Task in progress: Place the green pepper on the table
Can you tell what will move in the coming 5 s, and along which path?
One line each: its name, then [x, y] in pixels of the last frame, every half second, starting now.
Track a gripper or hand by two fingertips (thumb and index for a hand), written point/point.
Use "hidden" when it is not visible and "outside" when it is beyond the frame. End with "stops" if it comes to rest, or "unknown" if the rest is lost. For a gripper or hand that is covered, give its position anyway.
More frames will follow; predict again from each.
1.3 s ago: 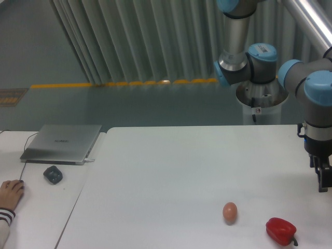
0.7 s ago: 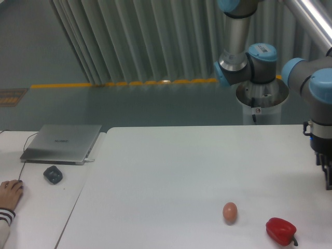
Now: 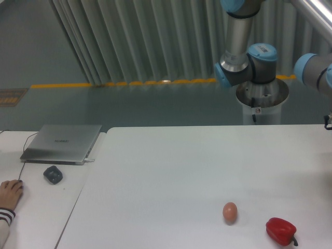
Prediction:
human hand: [1, 189]/[6, 181] [1, 189]/[8, 181] [3, 189]/[13, 179] [2, 189]/[12, 180] [1, 189]/[10, 180] [1, 189]/[8, 181] [1, 189]/[9, 180] [1, 189]/[9, 180] [2, 188]/[11, 179] [2, 188]/[13, 179] [2, 188]/[13, 178]

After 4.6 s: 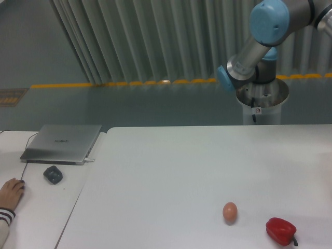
green bell pepper: hidden hidden hidden hidden hidden hidden [331, 199] [308, 201] [290, 202] [287, 201] [287, 201]
gripper: outside outside outside outside outside outside outside [299, 205]/[290, 192] [299, 206]/[284, 183] [306, 205]/[289, 183] [316, 205]/[301, 183]

